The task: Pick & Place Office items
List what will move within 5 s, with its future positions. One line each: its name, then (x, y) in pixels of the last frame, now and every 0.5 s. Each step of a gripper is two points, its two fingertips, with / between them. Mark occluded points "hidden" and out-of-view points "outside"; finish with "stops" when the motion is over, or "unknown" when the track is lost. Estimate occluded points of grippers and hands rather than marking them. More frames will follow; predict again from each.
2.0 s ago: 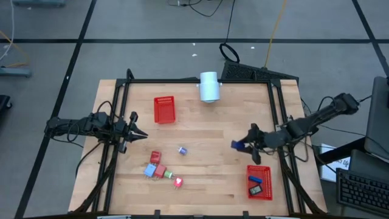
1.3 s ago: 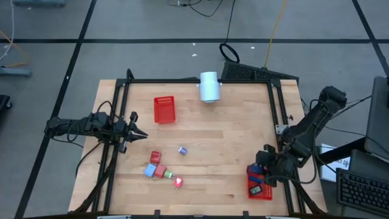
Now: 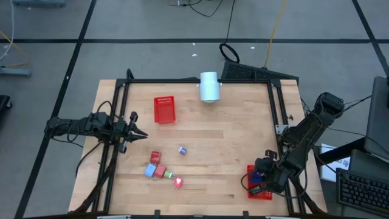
robot's right gripper: (259, 178)/(261, 169) (257, 176)/(258, 167) (242, 137)/(245, 128) (233, 129)/(235, 121) (244, 124)/(245, 117) (247, 124)/(248, 118) (247, 119)/(248, 114) (245, 121)/(246, 117) (247, 122)/(247, 122) (245, 125)/(245, 124) (244, 126)/(244, 126)

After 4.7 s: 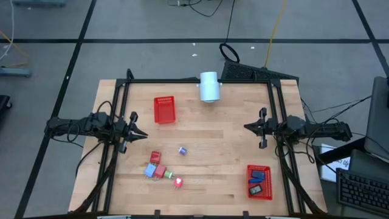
robot's left gripper: (148, 136)/(147, 137) (148, 136)/(147, 137) (147, 134)/(147, 135) (142, 127)/(142, 128) (144, 118)/(144, 120) (151, 119)/(151, 120) (155, 116)/(156, 117) (162, 123)/(162, 127) (180, 143)/(178, 155) (185, 149)/(186, 158) (182, 157)/(183, 166)

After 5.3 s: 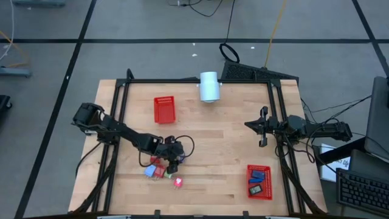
small purple charger: (182, 156) (182, 158) (183, 157) (183, 154) (178, 141) (167, 121) (159, 106) hidden hidden hidden hidden
robot's left gripper: (182, 153)/(183, 163) (184, 153)/(185, 162) (185, 151)/(186, 160) (185, 152)/(186, 157) (182, 138)/(184, 143) (168, 116)/(171, 120) (158, 101)/(162, 105) (157, 99)/(162, 101) (160, 104)/(165, 105) (161, 104)/(167, 106) (166, 102)/(171, 106)

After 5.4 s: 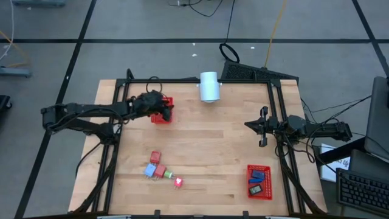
robot's left gripper: (170, 102)/(174, 106) (175, 129)/(174, 133) (171, 163)/(168, 168) (174, 171)/(174, 175) (159, 164)/(164, 169) (150, 157)/(158, 161) (142, 147)/(150, 151) (144, 144)/(150, 151) (146, 143)/(151, 151) (144, 145)/(150, 152) (144, 145)/(149, 153)

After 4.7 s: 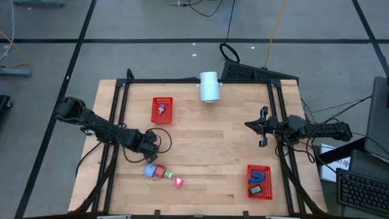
robot's left gripper: (144, 145)/(149, 152) (143, 146)/(148, 154) (143, 149)/(147, 155) (144, 149)/(147, 153) (149, 147)/(151, 151) (153, 135)/(156, 138) (156, 111)/(160, 113) (164, 105)/(168, 107) (161, 105)/(166, 106) (163, 107)/(167, 108) (165, 108)/(169, 109)

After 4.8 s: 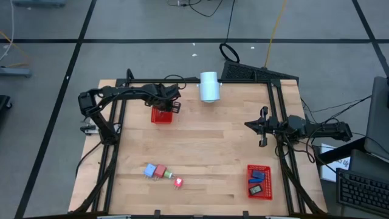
robot's left gripper: (164, 107)/(168, 108) (166, 107)/(170, 108) (166, 108)/(170, 108) (166, 111)/(170, 112) (166, 111)/(171, 112) (165, 109)/(173, 112) (166, 106)/(173, 110) (169, 108)/(175, 112) (167, 105)/(173, 112) (167, 118)/(171, 127) (169, 139)/(169, 148)

